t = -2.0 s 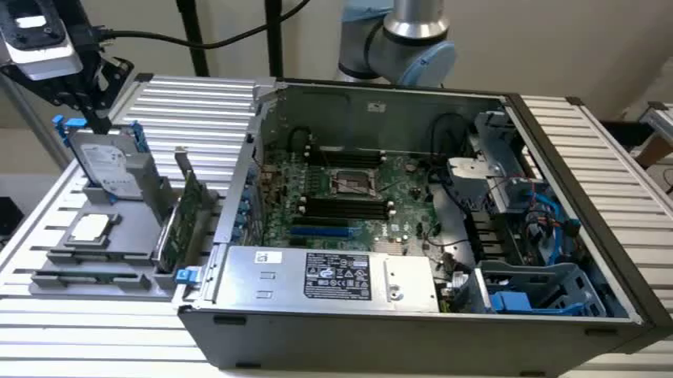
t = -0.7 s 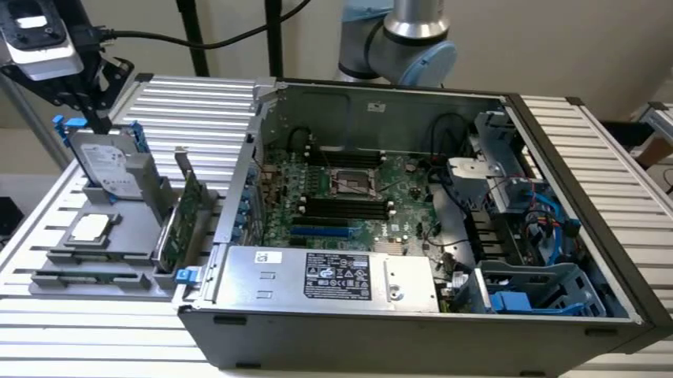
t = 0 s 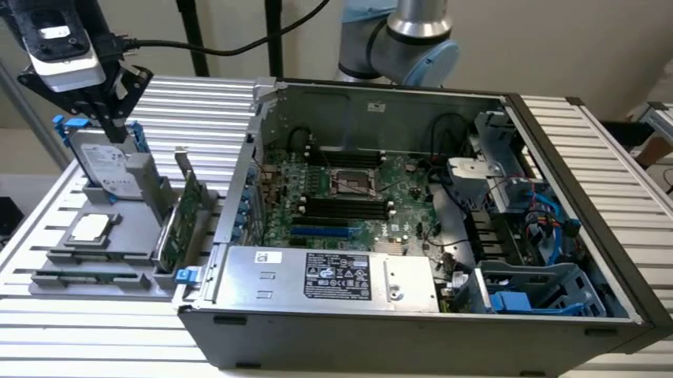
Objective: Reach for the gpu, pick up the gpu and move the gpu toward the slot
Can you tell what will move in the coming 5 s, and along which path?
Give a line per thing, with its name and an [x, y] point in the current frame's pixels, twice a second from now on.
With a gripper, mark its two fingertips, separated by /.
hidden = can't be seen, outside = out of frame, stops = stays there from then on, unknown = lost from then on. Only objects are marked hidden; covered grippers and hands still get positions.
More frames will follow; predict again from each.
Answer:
black robot gripper: [114, 142]/[121, 142] [127, 149]/[135, 149] [139, 155]/[146, 155] [146, 161]/[154, 161] [146, 161]/[154, 161] [146, 161]/[154, 161] [145, 161]/[156, 161] [138, 160]/[163, 161] [134, 161]/[169, 163] [136, 166]/[171, 168] [138, 172]/[172, 174]

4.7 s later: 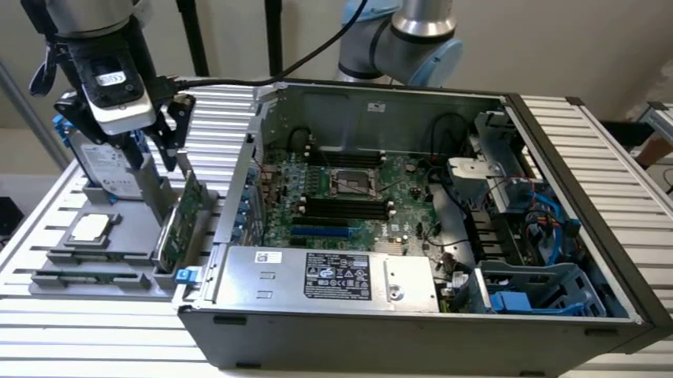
black robot gripper: [137, 168]/[171, 170] [138, 175]/[172, 177] [140, 181]/[173, 183] [141, 188]/[175, 190] [143, 194]/[176, 196] [146, 200]/[179, 202] [150, 205]/[182, 207] [153, 210]/[185, 212] [157, 215]/[188, 217] [158, 218]/[190, 220] [160, 221]/[192, 223]

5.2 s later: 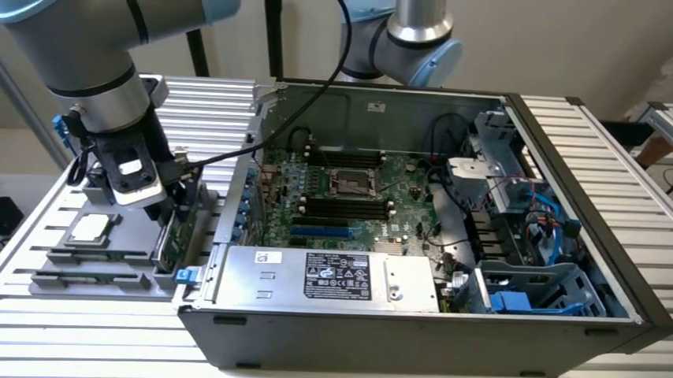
black robot gripper: [161, 223]/[192, 225] [161, 223]/[192, 225] [162, 223]/[192, 225] [162, 224]/[191, 226] [164, 225]/[187, 226] [165, 225]/[182, 226] stops

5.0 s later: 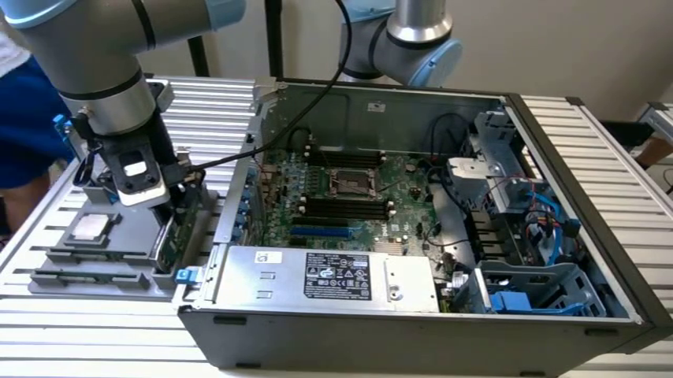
green graphics card: [179, 224] [178, 223] [177, 222] [176, 220] [174, 217] [173, 215] [170, 209] [166, 202] [166, 193] [168, 183] [170, 172]
black robot gripper: [166, 225]/[179, 226] [166, 224]/[179, 225] [165, 222]/[178, 223] [163, 220]/[177, 221] [162, 216]/[176, 217] [160, 213]/[175, 214] [158, 206]/[173, 207] [155, 197]/[170, 199] [155, 187]/[171, 188] [157, 175]/[173, 176] [159, 162]/[176, 164]

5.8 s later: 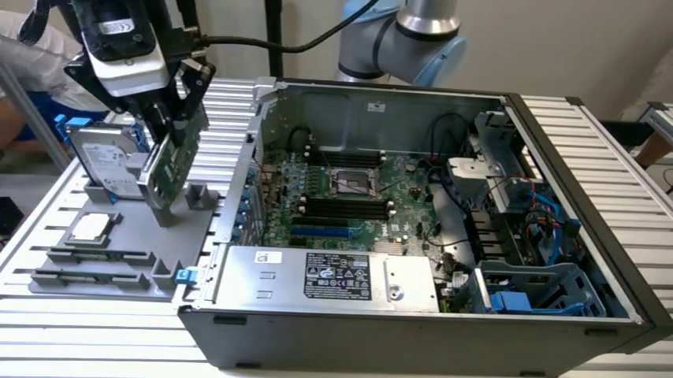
green graphics card: [173, 155] [189, 149] [205, 142] [222, 139] [242, 141] [262, 143] [283, 146] [305, 150] [327, 154] [345, 155] [358, 155]
black robot gripper: [162, 143]/[180, 145] [179, 134]/[197, 136] [196, 125]/[214, 126] [215, 120]/[233, 121] [236, 121]/[254, 123] [258, 123]/[276, 125] [279, 128]/[297, 130] [301, 133]/[319, 135] [321, 137]/[339, 139] [338, 140]/[356, 142] [351, 141]/[369, 144]

